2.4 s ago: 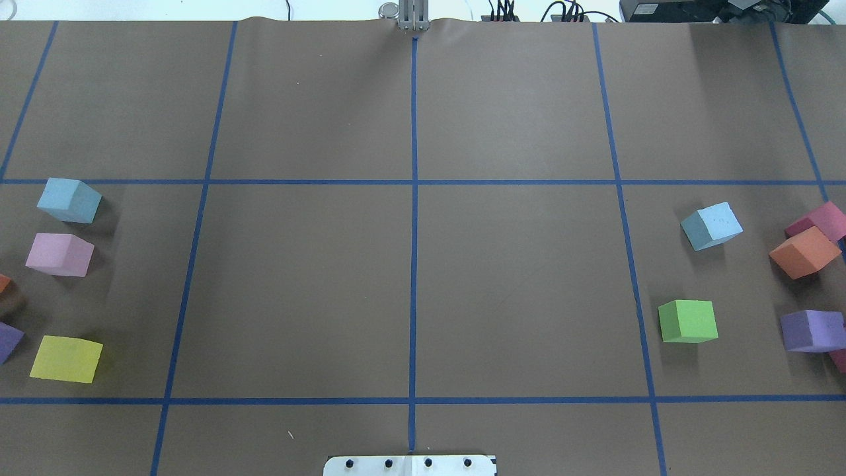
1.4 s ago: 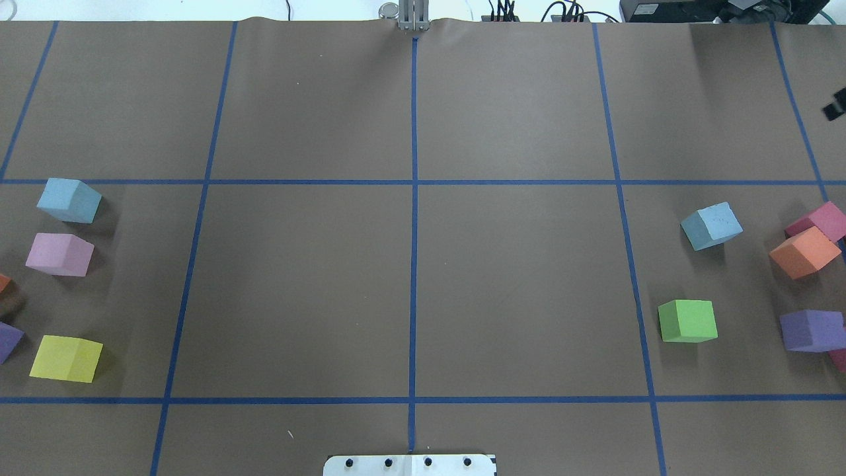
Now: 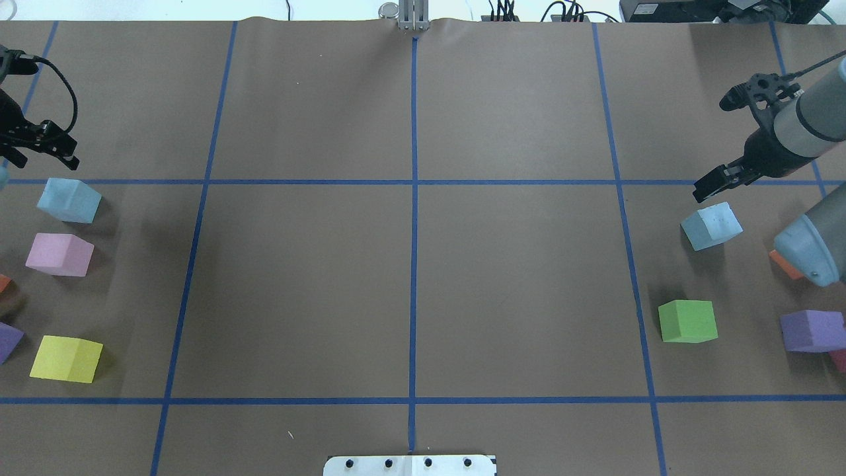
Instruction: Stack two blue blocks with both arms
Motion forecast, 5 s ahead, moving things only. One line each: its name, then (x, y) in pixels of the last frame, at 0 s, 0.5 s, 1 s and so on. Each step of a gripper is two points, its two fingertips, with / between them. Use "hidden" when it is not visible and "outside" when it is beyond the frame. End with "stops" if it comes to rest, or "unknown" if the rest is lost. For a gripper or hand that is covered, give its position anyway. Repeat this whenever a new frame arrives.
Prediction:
light blue block: (711, 226) (711, 226) (711, 226) (711, 226) (711, 226) (711, 224) (680, 199) (623, 186) (550, 189) (507, 195) (464, 206)
light blue block: (69, 200) (69, 200) (69, 200) (69, 200) (69, 200) (69, 200) (69, 200) (69, 200) (69, 200) (74, 197) (87, 190)
robot's left gripper: (25, 164)/(73, 167) (27, 175)/(74, 178) (28, 178)/(75, 180) (28, 178)/(75, 180) (28, 178)/(75, 180) (28, 178)/(75, 181) (22, 185)/(69, 188) (28, 194)/(75, 195) (35, 206)/(80, 206) (56, 204)/(85, 204) (72, 197)/(95, 198)
robot's right gripper: (699, 197)/(742, 181) (711, 209)/(754, 192) (707, 216)/(749, 202) (699, 225)/(741, 210) (696, 229)/(734, 214) (695, 226)/(721, 216) (666, 203)/(692, 194) (607, 176)/(637, 169) (525, 186)/(556, 182) (466, 191)/(498, 189) (436, 209)/(468, 208)

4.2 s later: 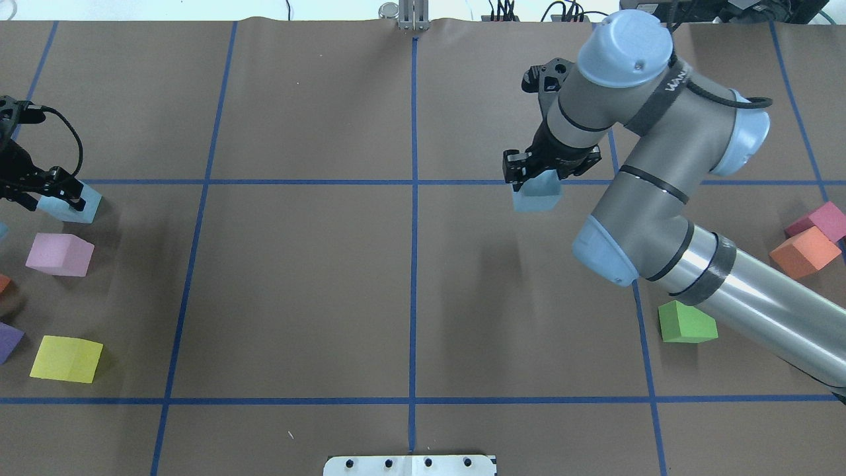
light blue block: (535, 190) (486, 198) (457, 216) (440, 240) (422, 264) (416, 272) stops
light blue block: (69, 200) (77, 196) (100, 182) (131, 162) (162, 143) (196, 138) (242, 146) (328, 177) (393, 214) (407, 245) (410, 253)
robot's left gripper: (41, 207)/(81, 207) (64, 199)/(91, 200) (79, 191)/(103, 191) (106, 165)/(130, 164) (148, 144)/(174, 140) (183, 142)/(209, 137) (236, 153)/(263, 147) (342, 184)/(370, 181) (382, 227)/(410, 224) (392, 249)/(420, 246) (396, 258)/(424, 255)
robot's right gripper: (497, 188)/(529, 185) (451, 197)/(483, 196) (418, 216)/(450, 217) (399, 244)/(430, 244) (403, 268)/(433, 267) (399, 269)/(438, 268) (408, 237)/(458, 237) (477, 167)/(528, 169) (534, 138)/(585, 138) (550, 133)/(600, 132) (554, 134)/(604, 133)

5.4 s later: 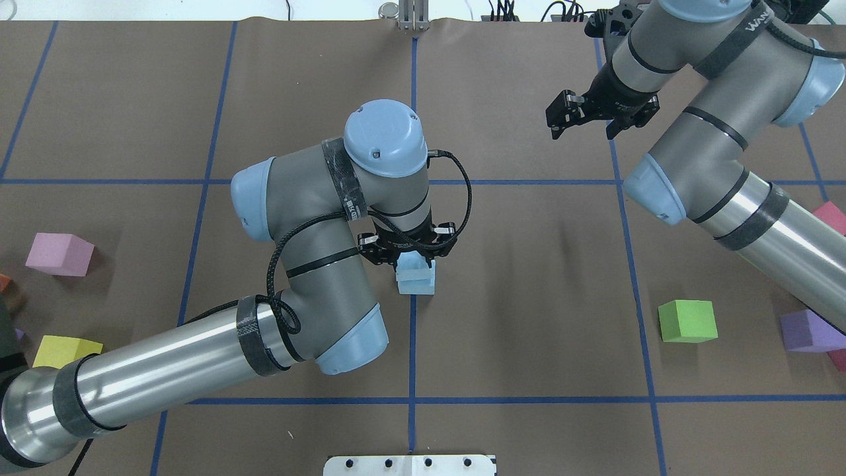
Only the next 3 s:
robot's left gripper: (398, 266)/(426, 263) (396, 270)/(429, 266) (388, 270)/(442, 265) (329, 223)/(387, 219) (115, 136)/(171, 142) outside/(1, 181) outside
robot's right gripper: (556, 135)/(606, 134) (557, 134)/(607, 133) (560, 129)/(610, 128) (677, 79)/(732, 80) (839, 108)/outside outside outside

